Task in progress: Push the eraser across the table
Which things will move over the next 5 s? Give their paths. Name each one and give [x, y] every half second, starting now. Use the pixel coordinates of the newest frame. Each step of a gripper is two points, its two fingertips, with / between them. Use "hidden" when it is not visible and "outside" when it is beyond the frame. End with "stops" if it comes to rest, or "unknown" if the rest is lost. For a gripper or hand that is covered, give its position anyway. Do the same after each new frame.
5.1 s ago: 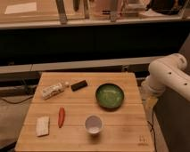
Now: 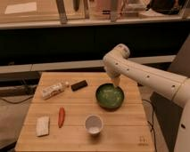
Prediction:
robot's right gripper: [114, 87]/[104, 71] [110, 87]/[100, 72] [108, 87]/[97, 72] [106, 87]/[96, 73] [104, 86]/[96, 75] [100, 83]/[98, 79] [98, 83]/[97, 82] [97, 85]/[97, 84] [96, 86]/[95, 85] [94, 88]/[93, 87] [92, 89]/[91, 89]

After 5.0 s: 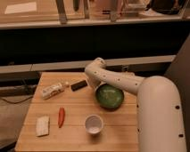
robot's right gripper: [92, 89]/[91, 89] [89, 91]/[88, 90] [85, 93]/[84, 92] [82, 94]/[81, 93] [80, 94]/[79, 94] [79, 95]/[78, 94] stops

